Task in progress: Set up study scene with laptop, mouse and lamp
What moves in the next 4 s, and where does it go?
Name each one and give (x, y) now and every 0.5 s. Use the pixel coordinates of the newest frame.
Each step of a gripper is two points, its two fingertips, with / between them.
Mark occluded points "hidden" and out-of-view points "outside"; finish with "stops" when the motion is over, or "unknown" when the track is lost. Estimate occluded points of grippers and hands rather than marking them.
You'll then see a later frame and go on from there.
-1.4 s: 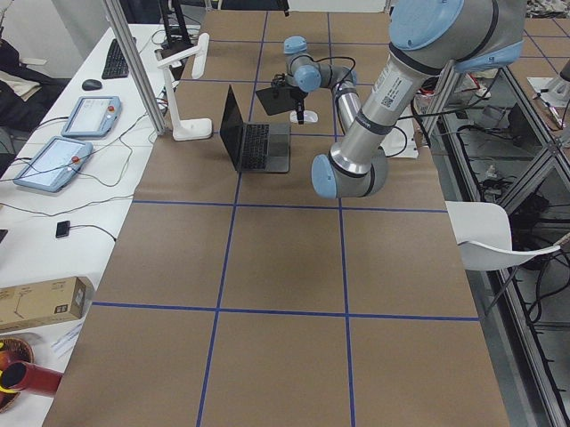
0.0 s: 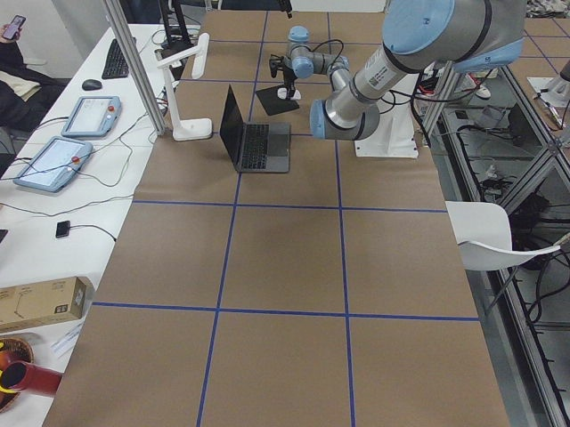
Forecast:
robot's left gripper: (288, 100)/(286, 91) (284, 99)/(283, 90) (284, 99)/(283, 85) (291, 101)/(290, 87) (290, 117)/(291, 102) (275, 149)/(279, 134) (247, 183)/(256, 166) (224, 223)/(237, 202) (209, 279)/(225, 253)
robot's right gripper: (291, 17)/(284, 11) (290, 17)/(284, 11) (289, 17)/(282, 10) (281, 15)/(277, 8) (272, 13)/(270, 4) (269, 13)/(267, 4) stops

